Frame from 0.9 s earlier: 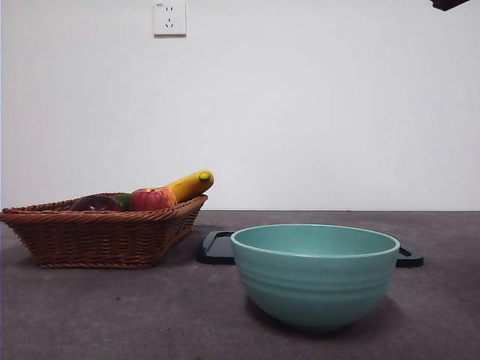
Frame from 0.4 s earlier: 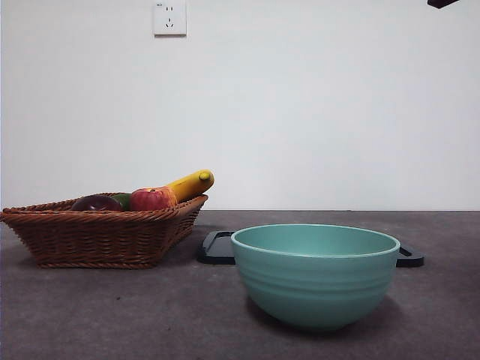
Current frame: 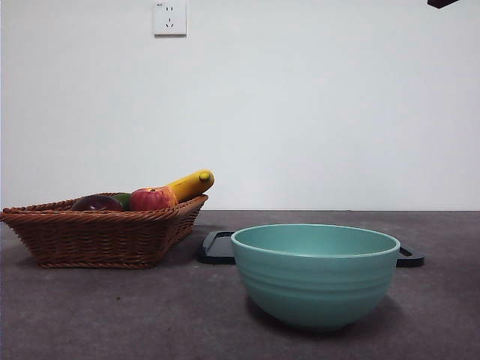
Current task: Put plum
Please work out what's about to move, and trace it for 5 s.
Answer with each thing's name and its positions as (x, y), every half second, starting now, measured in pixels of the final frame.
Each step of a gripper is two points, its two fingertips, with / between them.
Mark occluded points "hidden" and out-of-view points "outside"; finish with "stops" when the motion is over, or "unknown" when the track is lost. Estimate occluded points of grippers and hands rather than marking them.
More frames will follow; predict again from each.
black robot gripper: (428, 3)/(439, 7) (429, 3)/(439, 7) (454, 0)/(459, 3) outside outside outside outside outside outside outside outside

